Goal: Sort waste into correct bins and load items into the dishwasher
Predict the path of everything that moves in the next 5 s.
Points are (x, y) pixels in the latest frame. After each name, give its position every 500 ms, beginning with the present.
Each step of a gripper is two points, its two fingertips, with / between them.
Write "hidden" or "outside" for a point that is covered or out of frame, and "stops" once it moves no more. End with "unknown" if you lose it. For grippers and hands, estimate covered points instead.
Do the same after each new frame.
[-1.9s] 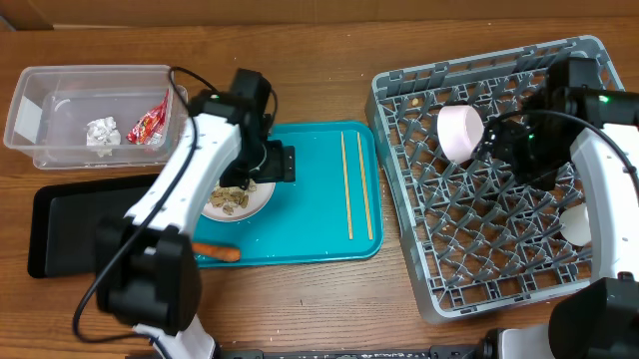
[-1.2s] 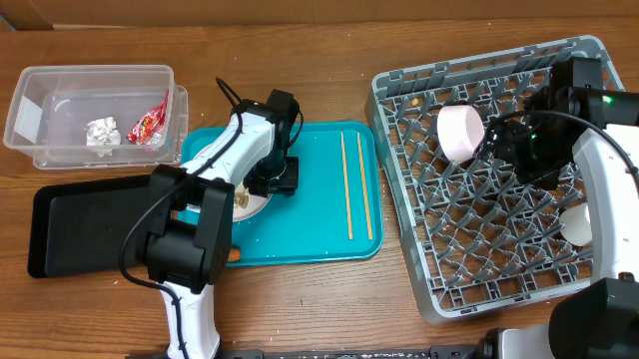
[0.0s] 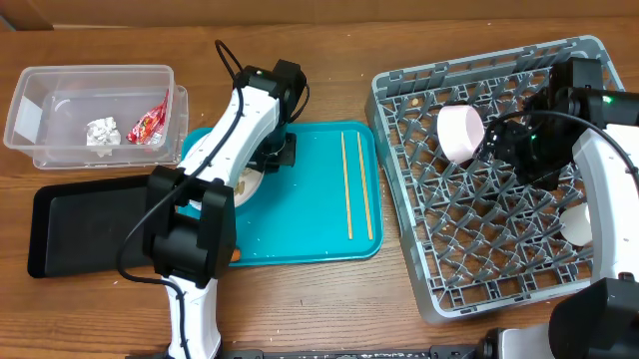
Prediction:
pale pink plate: (222, 170) (210, 180) (185, 182) (163, 215) (146, 216) (130, 208) (122, 199) (113, 195) (135, 187) (178, 176) (245, 183)
rice and peanut shells: (220, 184) (203, 198) (181, 197) (161, 228) (147, 234) (134, 232) (124, 232) stops
robot's left gripper: (264, 172)/(265, 172) (254, 185)/(254, 185) (234, 181)/(234, 181) (206, 199)/(206, 199) (183, 195)/(183, 195) (162, 186)/(162, 186) (139, 180)/(139, 180) (123, 178)/(123, 177) (109, 179)/(109, 179) (145, 169)/(145, 168) (290, 181)/(290, 181)

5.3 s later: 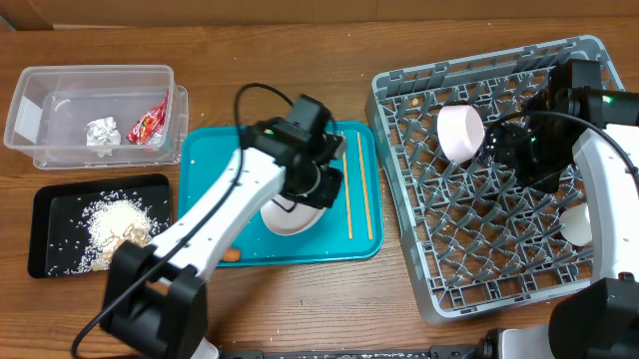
pale pink plate: (295, 194) (293, 196) (294, 197) (294, 197) (294, 197) (291, 197) (285, 199) (319, 152) (384, 121) (455, 98) (448, 113)
robot's left gripper: (329, 199)/(329, 199) (301, 188)/(323, 191) (196, 165)/(231, 155) (125, 189)/(171, 160) stops
robot's right gripper: (473, 165)/(516, 182) (473, 165)/(516, 181) (433, 143)/(479, 147) (332, 180)/(370, 175) (318, 210)/(348, 208) (319, 211)/(340, 210) (328, 211)/(333, 211) (356, 176)/(357, 176) (503, 89)/(504, 89) (493, 134)/(493, 134) (471, 144)/(471, 144)

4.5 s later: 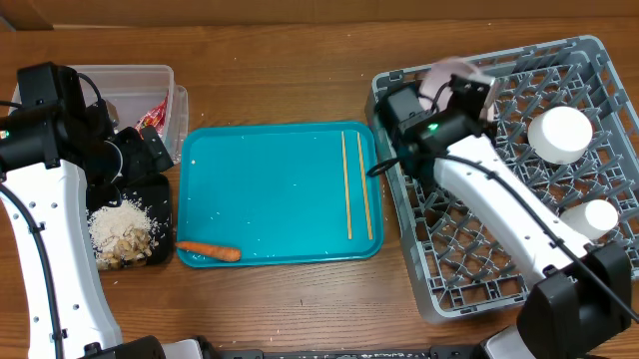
pale pink plate: (455, 98) (448, 113) (441, 128) (438, 135) stops
wooden chopstick: (346, 185) (346, 185) (346, 185) (346, 185) (346, 185) (345, 185) (339, 185) (383, 183) (432, 177) hidden hidden
robot's right gripper: (493, 134)/(493, 134) (471, 144)/(471, 144) (368, 162)/(406, 158) (322, 190)/(351, 183) (327, 206)/(353, 200) (332, 210)/(351, 206) (342, 213)/(342, 213) (378, 191)/(378, 191) (440, 220)/(441, 220) (431, 239)/(439, 237) (406, 191)/(433, 187)

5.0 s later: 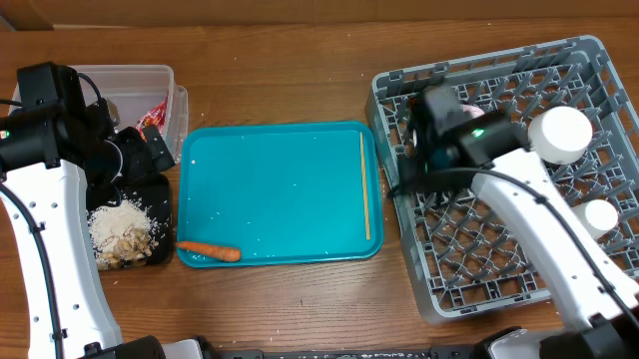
wooden chopstick: (364, 185) (364, 185) (364, 185) (387, 178) (415, 168) (419, 179) hidden hidden hidden hidden hidden
robot's left gripper: (124, 189)/(173, 160) (123, 188)/(173, 158) (123, 187)/(173, 158) (123, 187)/(173, 158) (123, 187)/(173, 158) (123, 188)/(173, 158) (124, 189)/(174, 159) (168, 210)/(216, 183) (185, 242)/(225, 211) (193, 257)/(230, 226) (204, 249)/(224, 233)
robot's right gripper: (406, 191)/(433, 187) (355, 168)/(383, 162) (348, 199)/(370, 196) (366, 206)/(367, 206) (416, 170)/(416, 170) (428, 202)/(428, 202) (420, 194)/(437, 190) (494, 167)/(545, 176) (509, 168)/(557, 184) stops

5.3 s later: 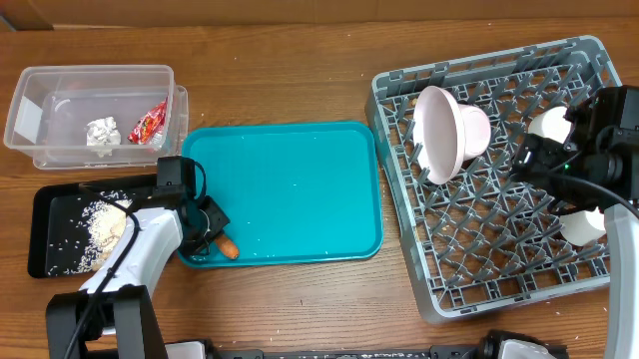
orange carrot: (216, 236) (212, 226) (173, 223) (126, 222) hidden hidden hidden hidden (116, 230) stops
robot's left gripper: (213, 233)/(214, 232) (208, 219)/(210, 217) (174, 210)/(176, 208) (101, 218)/(103, 215) (106, 230)/(112, 223) (99, 190)/(122, 166) (193, 223)/(241, 214) (174, 219)/(228, 213) (163, 243)/(220, 235) (166, 256)/(222, 246) (167, 256)/(222, 247)
robot's right gripper: (508, 168)/(555, 185) (508, 169)/(555, 185) (507, 169)/(555, 185) (507, 170)/(555, 186) (507, 170)/(555, 186) (498, 161)/(551, 179) (456, 171)/(503, 181) (472, 183)/(526, 186) (487, 217)/(547, 219) (491, 224)/(553, 227) (482, 235)/(545, 227)

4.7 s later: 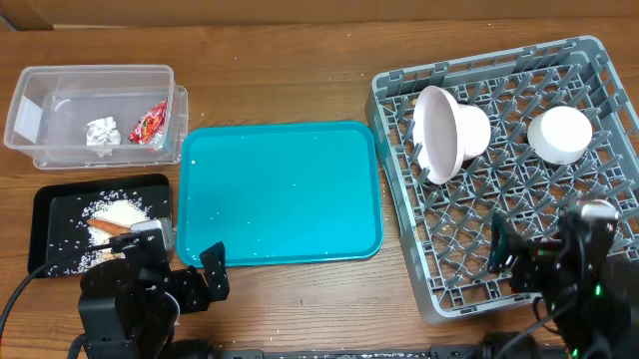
robot's left gripper: (166, 256)/(222, 246) (167, 256)/(222, 247) (167, 256)/(222, 247) (167, 256)/(222, 247) (167, 256)/(222, 247) (163, 258)/(219, 248) (174, 234)/(225, 228) (174, 211)/(227, 211) stops
robot's right gripper: (492, 223)/(555, 223) (474, 218)/(536, 208) (452, 206)/(506, 197) stops

